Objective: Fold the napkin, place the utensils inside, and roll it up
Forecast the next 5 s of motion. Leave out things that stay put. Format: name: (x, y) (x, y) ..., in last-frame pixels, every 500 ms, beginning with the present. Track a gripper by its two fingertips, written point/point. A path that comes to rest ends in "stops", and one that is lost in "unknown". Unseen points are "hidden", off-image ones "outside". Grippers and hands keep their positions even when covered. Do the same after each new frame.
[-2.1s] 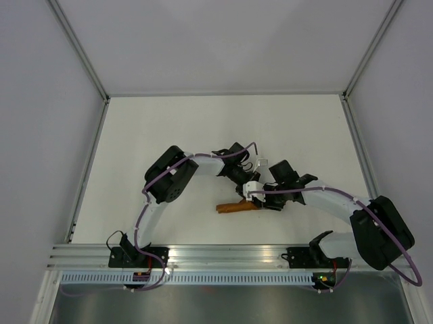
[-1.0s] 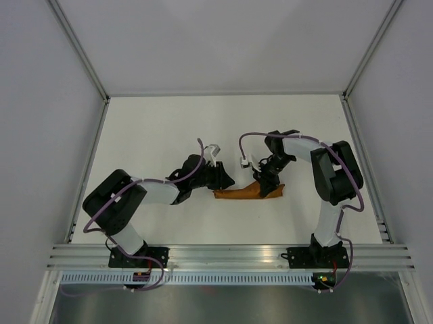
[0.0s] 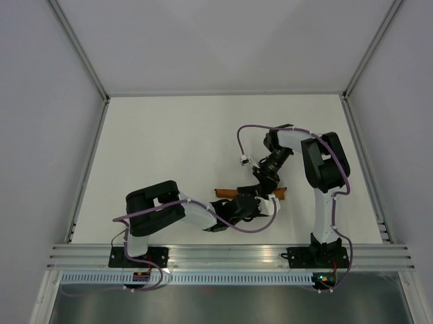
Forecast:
rolled brown napkin: (251, 194) (252, 194) (256, 194) (260, 191) (262, 186) (255, 178) (241, 167) stops
robot's left gripper: (254, 186)/(259, 201) (258, 194)/(259, 199) (261, 195)/(262, 199) (264, 188)/(266, 191) (266, 182)/(269, 184) (256, 174)/(260, 175) (239, 161)/(243, 161) stops
robot's right gripper: (263, 198)/(263, 196) (264, 199)/(263, 197) (265, 190)/(265, 185) (281, 156)/(285, 151) (292, 156)/(296, 152) (292, 158)/(296, 154) (292, 158)/(296, 154) (291, 160)/(295, 156) (289, 162)/(293, 158) (276, 165)/(280, 161) (258, 158)/(260, 157)

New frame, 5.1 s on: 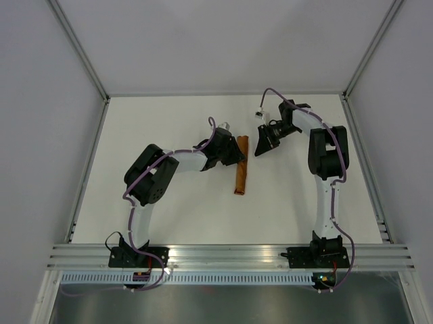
robot's right gripper: (255, 155)/(257, 154) (243, 143)/(244, 143) (234, 145)/(236, 146) (231, 147)/(232, 147) (229, 148)/(230, 148) (228, 146)/(231, 146) (253, 124)/(258, 125) (250, 157)/(256, 158) (246, 155)/(250, 155) (245, 155)/(247, 155) (244, 155)/(246, 155)

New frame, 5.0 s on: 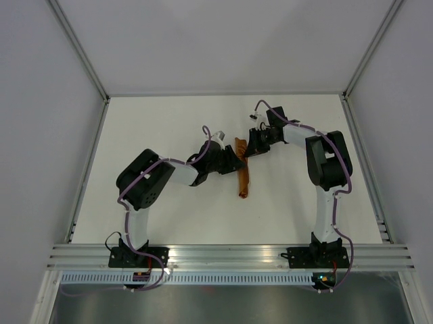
robot's left gripper: (238, 168)/(244, 166) (235, 168)/(241, 167) (237, 168)/(238, 168) (237, 169)/(238, 168) (236, 169)/(239, 168) (235, 169)/(240, 168) (231, 169)/(238, 167) (232, 168)/(234, 168) (233, 168)/(234, 168) (229, 169)/(233, 168) (227, 169)/(233, 168)
robot's right gripper: (246, 155)/(247, 155) (247, 155)/(248, 154) (245, 154)/(249, 153) (243, 153)/(248, 152) (243, 150)/(246, 149) (240, 149)/(242, 149) stops

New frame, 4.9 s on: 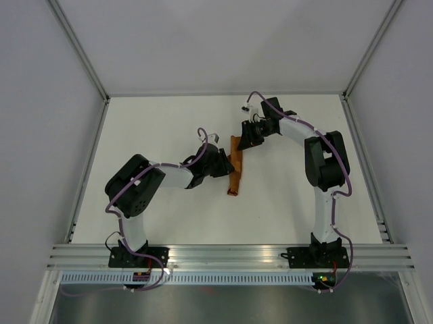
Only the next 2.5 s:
robot's left gripper: (227, 169)/(233, 168) (226, 170)/(232, 169) (225, 171)/(232, 170) (225, 172)/(231, 171) (227, 165)/(234, 164) (206, 145)/(214, 144)
robot's right gripper: (238, 149)/(240, 148) (239, 150)/(241, 149) (239, 150)/(241, 149) (238, 150)/(241, 150) (239, 150)/(241, 150) (269, 133)/(276, 131)

